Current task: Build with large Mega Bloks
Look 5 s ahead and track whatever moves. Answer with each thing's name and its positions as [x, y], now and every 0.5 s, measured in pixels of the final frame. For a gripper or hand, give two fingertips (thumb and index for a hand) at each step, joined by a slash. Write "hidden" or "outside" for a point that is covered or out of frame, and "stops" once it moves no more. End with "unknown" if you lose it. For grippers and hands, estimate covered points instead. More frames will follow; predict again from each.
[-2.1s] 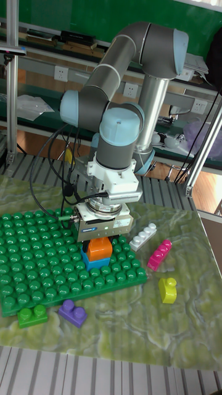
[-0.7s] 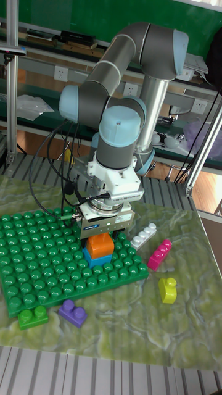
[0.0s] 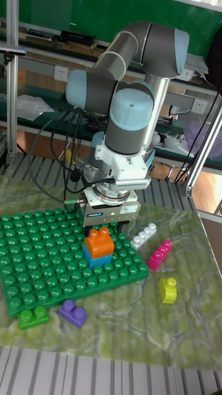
robot gripper: [86, 236]/[119, 232] [87, 235]/[120, 231] [87, 234]/[121, 230] [85, 233]/[123, 230] [84, 232]/[125, 229] [87, 233]/[121, 231] [89, 233]/[117, 233] [92, 232]/[112, 231] [94, 230]/[107, 230] [96, 229]/[103, 229] [95, 230]/[104, 230]

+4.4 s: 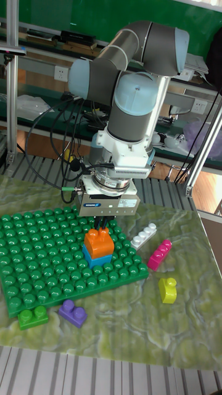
robot gripper: [96, 229]/[103, 229] [95, 230]/[103, 229] [94, 231]/[104, 230] [94, 232]/[104, 231] [94, 233]/[104, 232] [95, 233]/[104, 232] [95, 234]/[104, 233] [94, 234]/[104, 233] [94, 235]/[104, 234] stops

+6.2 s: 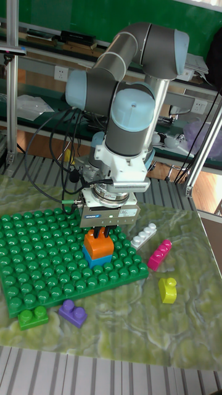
robot gripper: [96, 238]/[106, 237] [97, 240]/[107, 239] [97, 242]/[107, 241] [98, 244]/[108, 242] [98, 244]/[108, 243] [98, 245]/[108, 243] [99, 246]/[109, 244] [99, 246]/[109, 245] [101, 247]/[111, 246] [104, 247]/[115, 246] [102, 254]/[113, 252]

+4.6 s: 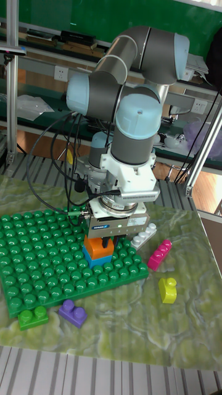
robot gripper: [105, 247]/[116, 246] [101, 255]/[112, 254] [99, 259]/[110, 257] [97, 261]/[109, 260] [98, 272]/[109, 270] [100, 288]/[112, 286] [96, 295]/[108, 293] [90, 299]/[102, 298] [84, 303]/[96, 302] [78, 307]/[90, 306] [70, 315]/[82, 313]

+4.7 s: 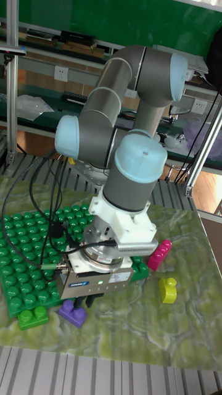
purple block: [73, 314] [73, 314] [73, 314] [73, 314] hidden [78, 313] stops
robot gripper: [76, 308]/[89, 307] [65, 320]/[77, 317] [62, 325]/[73, 321] [65, 326]/[75, 321] [74, 324]/[84, 319] [86, 326]/[101, 320] [82, 327]/[106, 318] [69, 324]/[102, 313] [62, 323]/[100, 311] stops

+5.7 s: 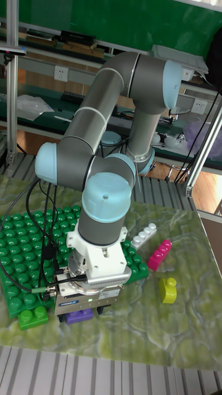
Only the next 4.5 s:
robot gripper: [61, 322]/[100, 314] [61, 321]/[100, 314] [60, 320]/[99, 314] [63, 322]/[102, 315] [64, 322]/[103, 315] [63, 322]/[103, 316] [63, 323]/[104, 318] [64, 323]/[105, 319] [68, 321]/[106, 318] [70, 320]/[107, 317]
human hand: outside outside outside outside outside outside outside [210, 300]/[189, 312] [156, 286]/[145, 301] [123, 278]/[119, 295]

